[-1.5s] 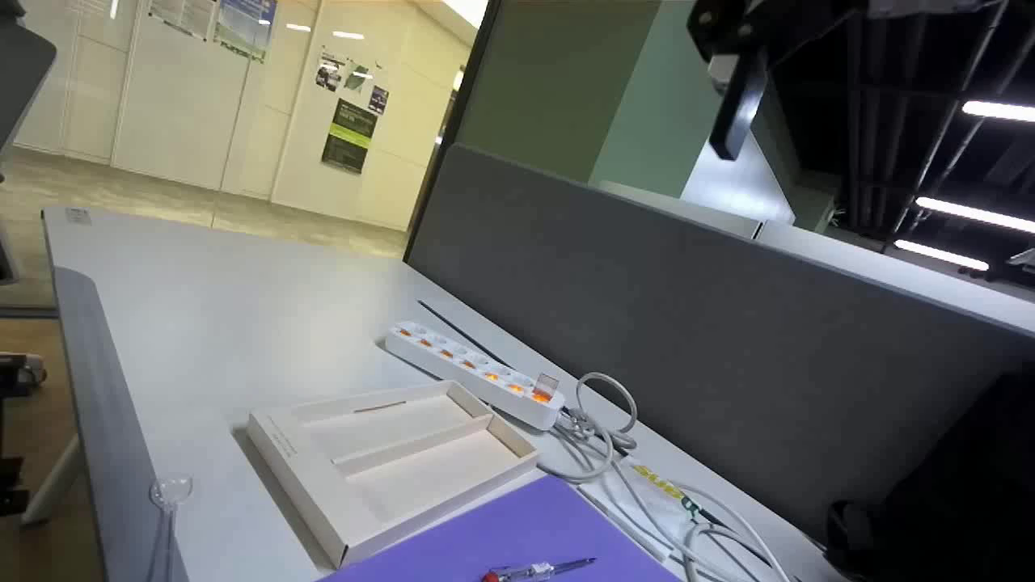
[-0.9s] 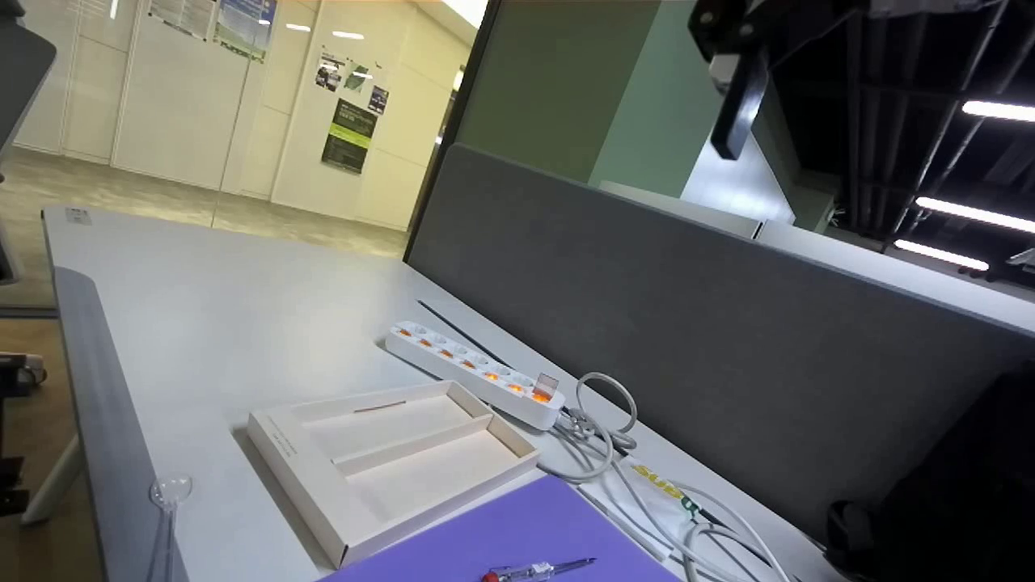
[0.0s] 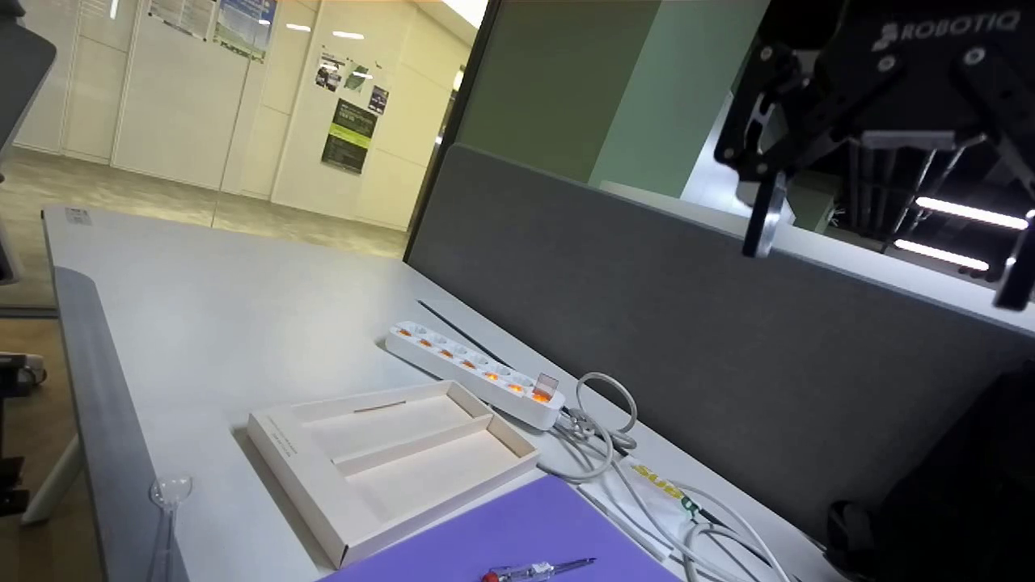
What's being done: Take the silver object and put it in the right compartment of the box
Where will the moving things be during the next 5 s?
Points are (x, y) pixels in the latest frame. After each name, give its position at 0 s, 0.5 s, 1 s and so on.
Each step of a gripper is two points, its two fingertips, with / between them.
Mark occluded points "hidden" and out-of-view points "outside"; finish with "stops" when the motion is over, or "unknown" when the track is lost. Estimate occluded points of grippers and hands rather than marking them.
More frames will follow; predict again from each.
silver screwdriver with red cap: (537, 571) (537, 571) (537, 571) (537, 571) (537, 571) (537, 571) (537, 571) (537, 571) (535, 563) (533, 554) (493, 502)
gripper: (1003, 301)/(767, 258) (822, 472)/(665, 397) outside/(578, 494) outside/(522, 501) outside/(519, 498) outside/(509, 526) outside/(508, 546) outside/(506, 545) outside/(519, 573) outside (482, 517)/(473, 505)

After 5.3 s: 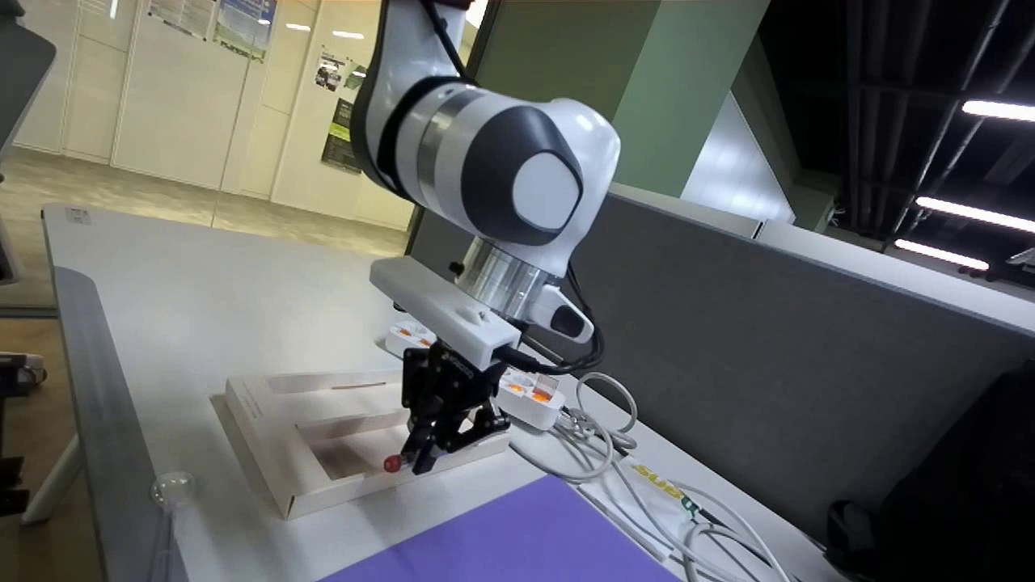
silver screwdriver with red cap: (438, 451) (414, 441) (395, 458) (394, 466) (398, 532) (396, 536) (396, 537) (396, 537) (396, 537) (408, 546) (426, 514)
gripper: (422, 469)/(412, 458) (398, 448)/(387, 438) (369, 481)/(357, 469) (370, 482)/(357, 471) (386, 490)/(348, 458) (431, 486)/(364, 431) (488, 518)/(415, 460) (469, 559)/(396, 497) (432, 570)/(376, 520) (417, 555)/(396, 536) (432, 525)/(419, 514)

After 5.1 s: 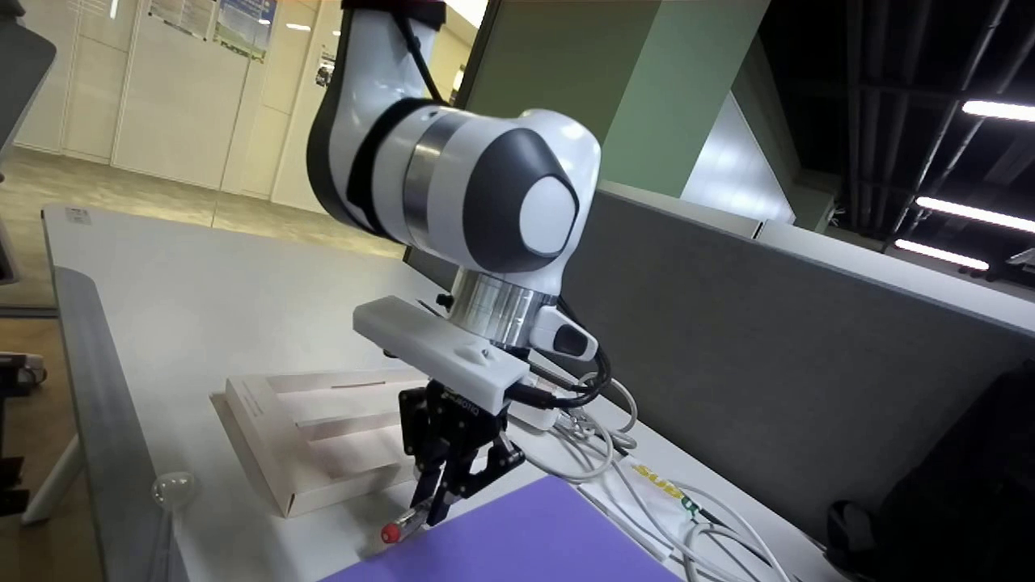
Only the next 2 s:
silver screwdriver with red cap: (429, 509) (389, 448) (359, 414) (342, 427) (336, 448)
gripper: (435, 516)/(422, 506) (396, 444)/(385, 435) (362, 421)/(352, 412) (339, 434)/(330, 423) (338, 460)/(330, 448)

